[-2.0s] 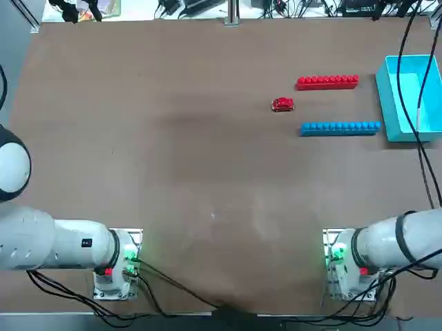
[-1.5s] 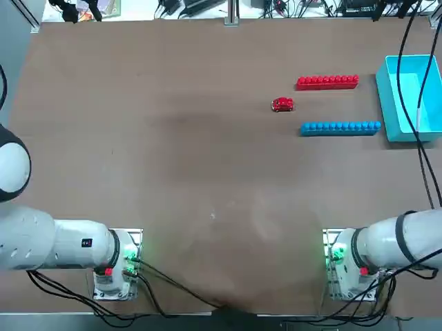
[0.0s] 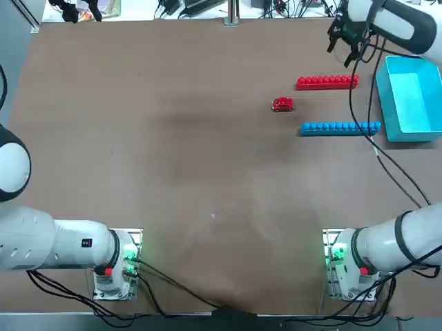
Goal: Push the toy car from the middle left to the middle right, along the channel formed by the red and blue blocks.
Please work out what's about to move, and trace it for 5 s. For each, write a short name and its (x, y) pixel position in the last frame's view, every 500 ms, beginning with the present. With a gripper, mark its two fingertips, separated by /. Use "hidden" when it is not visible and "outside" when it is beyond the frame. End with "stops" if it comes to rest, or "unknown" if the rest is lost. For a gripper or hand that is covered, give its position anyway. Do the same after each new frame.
right gripper: (329, 52)/(346, 67) (318, 61)/(330, 78) (307, 72)/(316, 89) (301, 80)/(307, 96) (295, 89)/(299, 103) (290, 95)/(292, 109) (288, 98)/(290, 110) (286, 99)/(287, 111) (285, 99)/(285, 111) (282, 99)/(284, 111) (280, 99)/(282, 111)

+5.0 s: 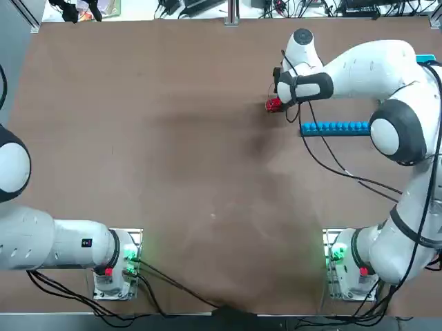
red toy car: (276, 105) (273, 105) (270, 105) (267, 105) (266, 105) (263, 105) (258, 105) (258, 105) (282, 105) (319, 104) (337, 103)
right gripper: (280, 99)/(282, 111) (277, 99)/(279, 111) (274, 99)/(276, 111) (271, 99)/(273, 112) (270, 99)/(271, 112) (267, 99)/(268, 112) (262, 100)/(263, 112) (258, 99)/(259, 114) (257, 89)/(259, 108) (261, 72)/(265, 91) (277, 55)/(288, 71)

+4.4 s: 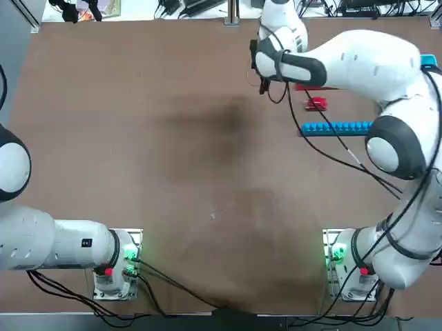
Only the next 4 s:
red toy car: (316, 104) (334, 103) (353, 102) (365, 101) stops
right gripper: (258, 74)/(261, 94) (275, 57)/(284, 74) (291, 40)/(307, 55) (308, 27)/(328, 39) (325, 22)/(348, 31) (343, 17)/(368, 22) (354, 18)/(381, 21) (363, 23)/(390, 23) (372, 28)/(398, 26)

